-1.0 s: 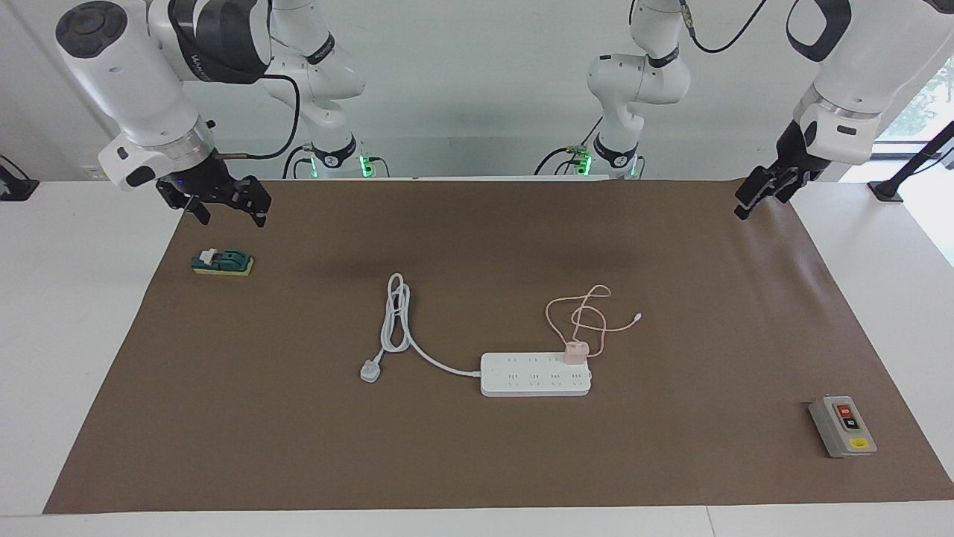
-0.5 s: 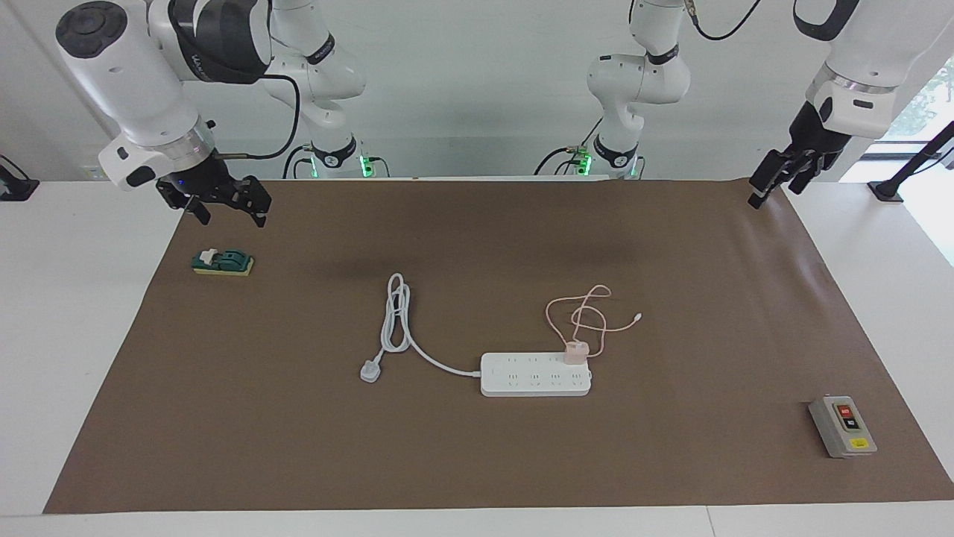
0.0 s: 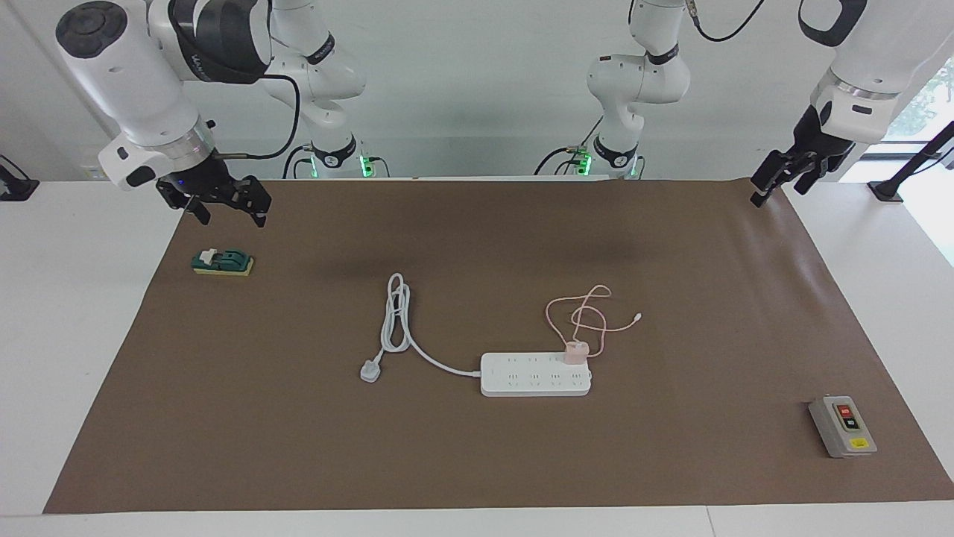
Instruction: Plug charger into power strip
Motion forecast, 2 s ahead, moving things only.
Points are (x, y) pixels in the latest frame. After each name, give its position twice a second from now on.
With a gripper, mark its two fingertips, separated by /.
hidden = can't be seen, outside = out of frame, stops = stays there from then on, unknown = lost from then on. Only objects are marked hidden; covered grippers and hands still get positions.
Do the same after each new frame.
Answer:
robot's left gripper: (760, 202)/(799, 190) (759, 198)/(801, 187) (753, 198)/(796, 187) (745, 196)/(793, 192) (728, 193)/(776, 194)

